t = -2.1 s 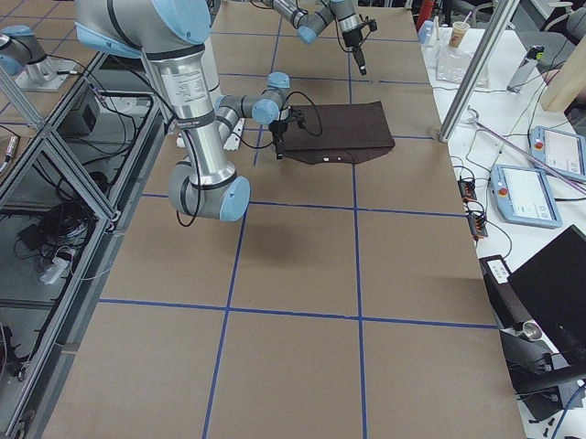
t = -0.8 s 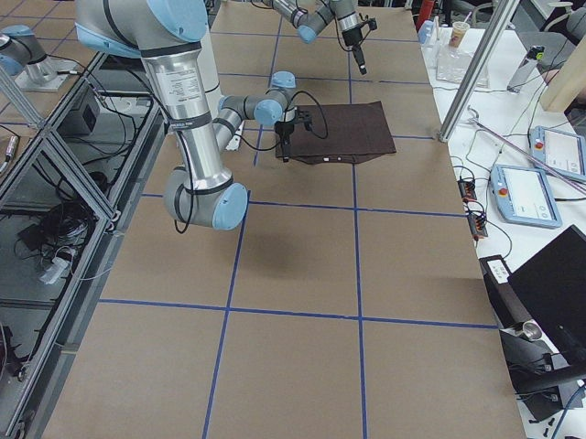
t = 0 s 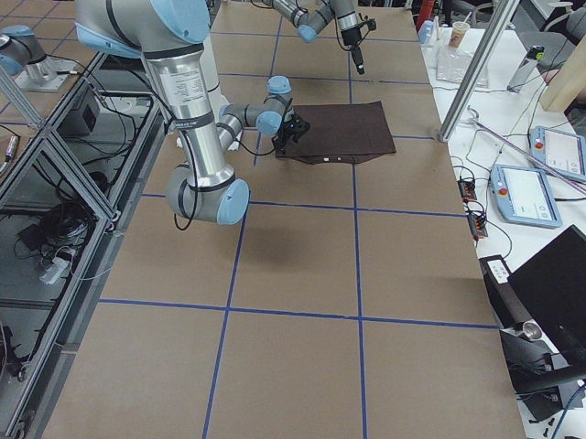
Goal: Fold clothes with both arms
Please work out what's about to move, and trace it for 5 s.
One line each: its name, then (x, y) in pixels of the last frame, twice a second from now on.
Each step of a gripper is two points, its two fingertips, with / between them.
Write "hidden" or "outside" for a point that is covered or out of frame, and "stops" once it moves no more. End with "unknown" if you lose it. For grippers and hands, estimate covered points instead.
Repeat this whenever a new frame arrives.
dark brown shirt: (337, 133) (337, 133) (337, 133) (336, 133) (331, 135) (327, 136) (323, 137) stops
robot's left gripper: (359, 73)/(361, 75) (357, 74)/(359, 76) (357, 74)/(359, 76) (357, 74)/(360, 76) (357, 74)/(360, 76) (346, 77)/(350, 78) (301, 90)/(306, 91) (273, 102)/(279, 104) (263, 107)/(268, 110) stops
robot's right gripper: (294, 143)/(283, 152) (294, 144)/(282, 153) (292, 147)/(280, 156) (289, 149)/(281, 155) (285, 149)/(284, 150) (281, 146)/(280, 147) (268, 145)/(267, 146) stops

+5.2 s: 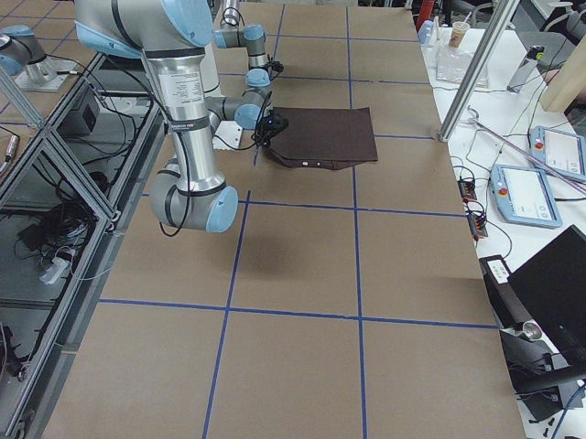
dark brown shirt: (321, 137) (323, 138) (325, 139) (328, 139) (333, 139) stops
robot's left gripper: (264, 109)/(265, 110) (263, 102)/(263, 102) (269, 90)/(269, 90) (308, 88)/(308, 88) (329, 90)/(329, 90) (364, 97)/(365, 98) (372, 80)/(377, 83) (362, 69)/(365, 72) (355, 39)/(353, 44) outside/(354, 5) outside
robot's right gripper: (267, 146)/(266, 147) (266, 145)/(265, 146) (270, 134)/(269, 134) (309, 129)/(308, 129) (332, 131)/(332, 132) (373, 145)/(368, 149) (392, 151)/(379, 166) (385, 175)/(374, 193) (373, 221)/(365, 245) (362, 277)/(363, 309) (351, 293)/(354, 327)

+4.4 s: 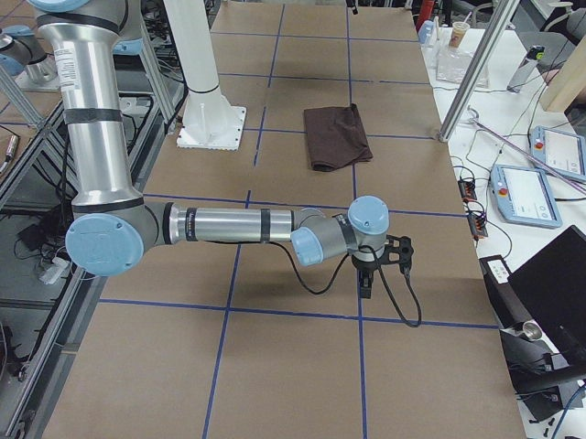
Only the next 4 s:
robot's left gripper: (361, 2)/(354, 11) outside outside outside outside/(333, 3) stops
robot's right gripper: (365, 270)/(365, 300) (353, 292)/(355, 325) (345, 294)/(348, 328) (344, 280)/(347, 312) (344, 263)/(345, 294) (343, 259)/(344, 289) (335, 255)/(338, 284) (332, 250)/(338, 278) (332, 250)/(338, 278)

